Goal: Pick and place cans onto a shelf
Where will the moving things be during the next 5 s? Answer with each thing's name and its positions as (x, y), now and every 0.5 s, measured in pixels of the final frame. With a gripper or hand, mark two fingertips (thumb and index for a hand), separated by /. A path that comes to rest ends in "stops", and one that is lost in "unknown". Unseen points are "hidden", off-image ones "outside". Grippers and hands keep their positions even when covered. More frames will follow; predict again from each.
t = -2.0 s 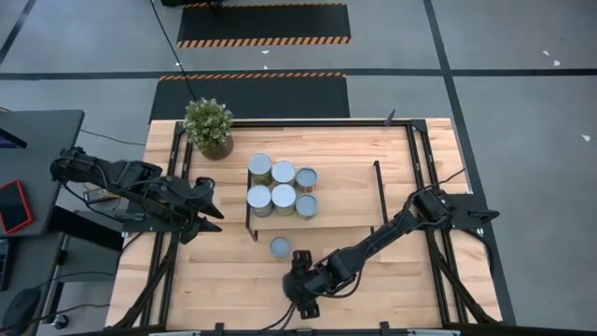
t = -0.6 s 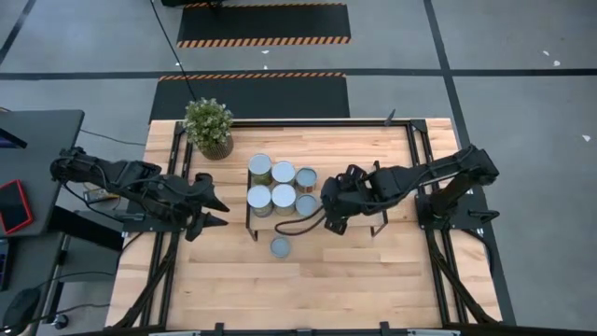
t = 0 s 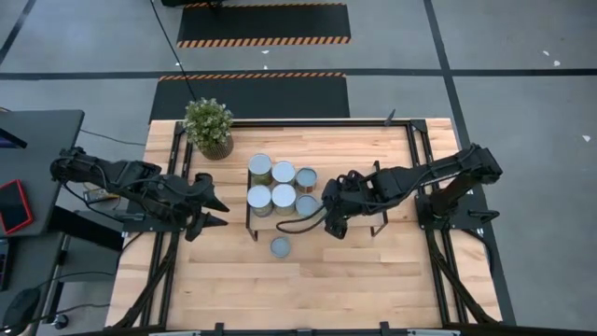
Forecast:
small silver-topped can: (280, 247) (280, 247) (280, 247) (280, 247) (279, 247) (278, 246) (278, 246) (278, 246) (277, 248) (284, 236) (325, 179)
robot's left gripper: (230, 212)/(228, 224) (228, 217)/(226, 229) (219, 237)/(213, 250) (218, 246)/(212, 259) (209, 256)/(203, 268) stops
robot's right gripper: (325, 217)/(336, 195) (325, 210)/(337, 186) (318, 258)/(327, 229) (288, 294)/(298, 272) (276, 278)/(291, 257) (270, 261)/(287, 242) (268, 248)/(285, 230) (271, 254)/(286, 237) (268, 265)/(278, 250) (277, 253)/(286, 234) (320, 185)/(333, 168)

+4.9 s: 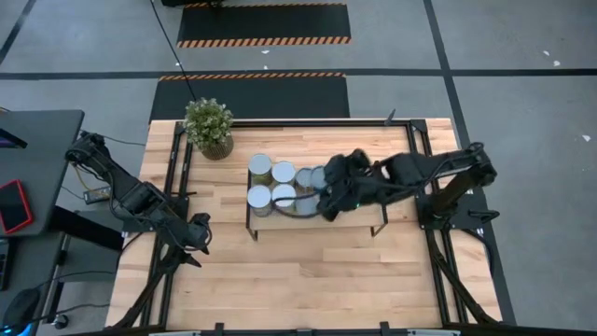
small silver-topped can: (322, 178) (340, 182) (358, 185) (348, 183) (339, 181) (333, 183) (333, 184) (333, 185) (331, 186) stops
robot's right gripper: (313, 190)/(326, 172) (340, 185)/(351, 169) (355, 196)/(356, 178) (345, 191)/(342, 173) (338, 192)/(333, 175) (333, 195)/(327, 177) (336, 196)/(329, 175) (347, 190)/(342, 167) (338, 184)/(334, 161) (346, 178)/(346, 155) (362, 149)/(365, 127)

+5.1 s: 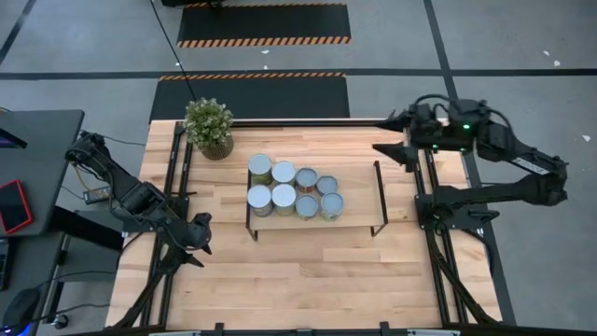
robot's left gripper: (210, 256)/(202, 269) (237, 231)/(234, 245) (239, 201)/(239, 211) (218, 170)/(221, 179) (228, 176)/(228, 183) (224, 169)/(223, 175) (222, 157)/(222, 162) (226, 167)/(226, 172) (229, 176)/(228, 181) stops
robot's right gripper: (370, 146)/(373, 126) (382, 154)/(382, 141) (394, 156)/(389, 147) (392, 161)/(386, 154) (385, 161)/(379, 156) (385, 157)/(379, 154) (393, 148)/(387, 144) (384, 154)/(382, 150) (386, 145)/(391, 140) stops

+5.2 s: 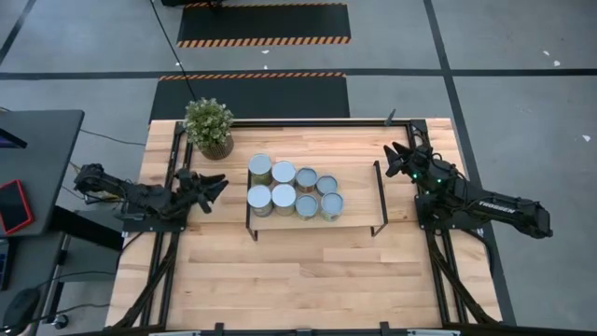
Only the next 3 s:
human hand: outside outside outside (1, 273)/(11, 264) (2, 306)/(20, 287) (1, 311)/(15, 298) (1, 305)/(15, 294)

